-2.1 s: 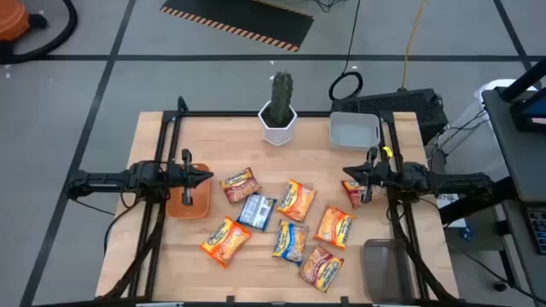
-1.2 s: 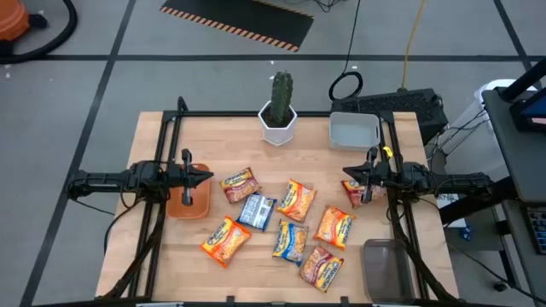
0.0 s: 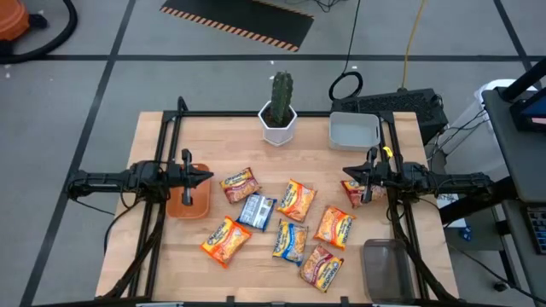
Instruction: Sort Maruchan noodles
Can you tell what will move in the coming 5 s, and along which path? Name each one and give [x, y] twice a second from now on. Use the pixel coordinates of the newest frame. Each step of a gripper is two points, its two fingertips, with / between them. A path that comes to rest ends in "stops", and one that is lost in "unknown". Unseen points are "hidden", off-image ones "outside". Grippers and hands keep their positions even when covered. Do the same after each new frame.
robot's left gripper: [214, 175]/[214, 175] [214, 175]/[214, 175] [214, 175]/[214, 175] [214, 175]/[214, 175] [214, 175]/[214, 175] [214, 175]/[214, 175] [214, 175]/[214, 175] [213, 171]/[213, 172] [210, 164]/[210, 164] [209, 154]/[209, 154] [200, 136]/[200, 136]
robot's right gripper: [343, 170]/[343, 170] [344, 169]/[344, 169] [344, 169]/[344, 168] [345, 169]/[345, 169] [344, 161]/[344, 161] [339, 149]/[339, 149] [348, 136]/[348, 136] [340, 144]/[340, 144] [322, 140]/[322, 140] [316, 144]/[316, 144] [318, 156]/[318, 156]

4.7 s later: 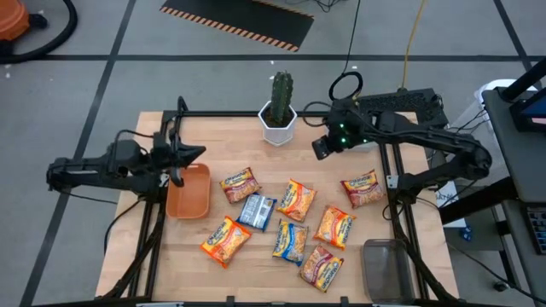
dark red noodle packet: [363, 189] [363, 189] [363, 189] [363, 189] [363, 189] [365, 191] [366, 193] [337, 191] [307, 168] [295, 136] [296, 126]
robot's left gripper: [207, 148]/[207, 148] [201, 136]/[201, 136] [212, 149]/[212, 149] [217, 154]/[217, 154] [223, 148]/[223, 149] [231, 151]/[231, 151] [232, 150]/[232, 150] [235, 146]/[235, 146] [241, 143]/[243, 146] [268, 121]/[277, 136] [281, 124]/[294, 139]
robot's right gripper: [316, 148]/[316, 148] [322, 160]/[322, 160] [331, 172]/[331, 172] [341, 183]/[344, 178] [344, 190]/[349, 180] [344, 191]/[349, 180] [349, 190]/[351, 185] [328, 186]/[328, 186] [296, 150]/[296, 150] [298, 114]/[298, 114] [296, 110]/[296, 110]

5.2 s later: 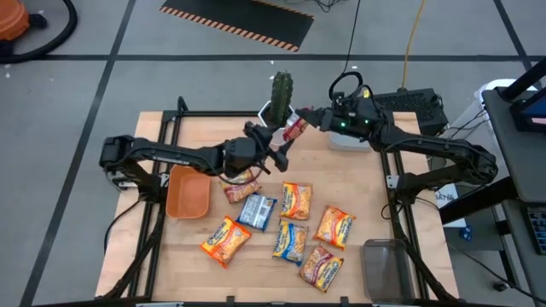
dark red noodle packet: [296, 127] [297, 127] [292, 133] [285, 136] [274, 141] [251, 147] [216, 160] [189, 168] [192, 182] [190, 190] [188, 195]
robot's left gripper: [280, 126]/[294, 139] [284, 123]/[298, 136] [290, 123]/[298, 134] [288, 127]/[291, 134] [272, 134]/[274, 142] [250, 137]/[254, 144] [212, 155]/[215, 161] [188, 161]/[191, 166] [194, 179]/[196, 184] [193, 184]/[196, 189] [190, 181]/[196, 188]
robot's right gripper: [296, 111]/[296, 111] [297, 109]/[297, 109] [296, 113]/[296, 113] [297, 117]/[297, 117] [309, 102]/[312, 102] [323, 98]/[327, 97] [313, 117]/[316, 114] [312, 121]/[315, 121] [311, 129]/[314, 129] [313, 125]/[317, 125] [313, 128]/[317, 126]

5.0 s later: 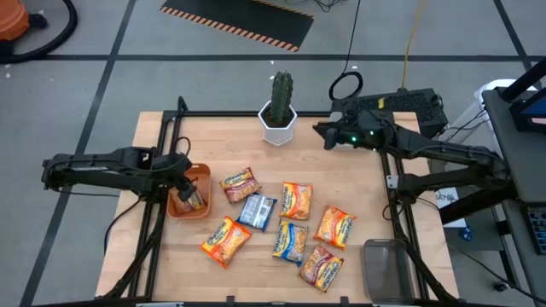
orange noodle packet: [296, 201] [296, 201] [296, 201] [296, 201] [296, 201] [296, 201] [296, 201] [296, 201] [296, 201] [298, 208] [299, 212]
robot's left gripper: [190, 181]/[196, 188] [203, 167]/[211, 173] [212, 162]/[219, 169] [214, 169]/[220, 177] [216, 176]/[221, 184] [220, 173]/[225, 181] [218, 163]/[226, 169] [229, 163]/[237, 169] [234, 165]/[239, 173] [233, 168]/[237, 177] [229, 170]/[235, 178]
robot's right gripper: [313, 128]/[317, 126] [317, 141]/[319, 138] [311, 138]/[313, 137] [304, 167]/[308, 166] [288, 180]/[293, 178] [296, 183]/[300, 180] [308, 175]/[309, 168] [308, 184]/[307, 175] [296, 182]/[298, 175] [286, 187]/[292, 184] [297, 199]/[302, 195]

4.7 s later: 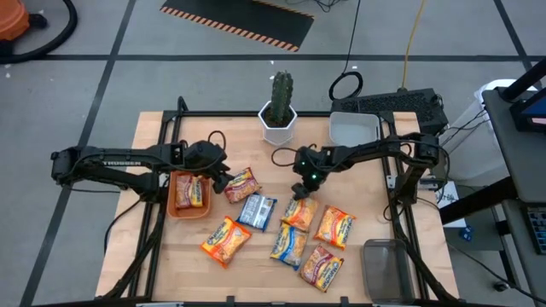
orange noodle packet: [299, 212] [299, 212] [299, 212] [299, 211] [290, 208] [286, 191] [290, 177] [294, 162] [291, 158] [291, 158] [296, 149]
robot's left gripper: [230, 170]/[234, 178] [229, 170]/[235, 176] [227, 163]/[235, 167] [226, 161]/[235, 166] [229, 169]/[235, 177] [231, 168]/[237, 176] [233, 156]/[241, 161] [241, 151]/[247, 158] [245, 163]/[250, 173] [245, 156]/[251, 169] [250, 145]/[257, 157]
robot's right gripper: [296, 199]/[301, 195] [297, 199]/[302, 194] [301, 203]/[303, 197] [299, 198]/[299, 197] [287, 191]/[287, 191] [283, 177]/[283, 177] [294, 155]/[294, 155] [297, 147]/[297, 147] [294, 146]/[294, 146] [293, 150]/[293, 150] [298, 142]/[298, 142]

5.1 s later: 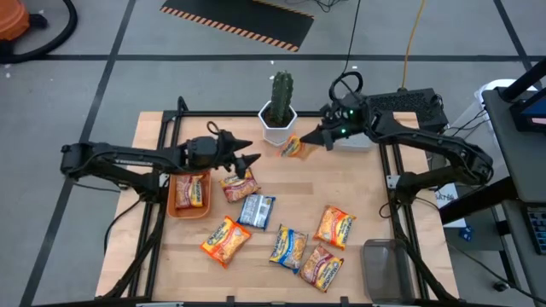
orange noodle packet: [297, 147] [298, 133] [289, 135] [285, 138] [285, 142] [289, 141] [292, 136] [291, 139] [291, 143] [292, 147] [293, 151]
robot's left gripper: [253, 143]/[261, 155] [263, 135]/[272, 147] [264, 134]/[270, 147] [265, 136]/[267, 150] [260, 123]/[265, 135] [263, 127]/[267, 138] [272, 130]/[276, 139] [281, 137]/[281, 148] [281, 140]/[281, 146] [281, 142]/[282, 146] [282, 148]/[283, 151]
robot's right gripper: [300, 139]/[300, 139] [304, 124]/[304, 124] [294, 122]/[294, 122] [290, 125]/[290, 125] [289, 130]/[289, 130] [293, 126]/[293, 126] [295, 125]/[295, 125] [292, 125]/[292, 125] [292, 126]/[292, 126] [294, 122]/[295, 122] [301, 115]/[300, 115]

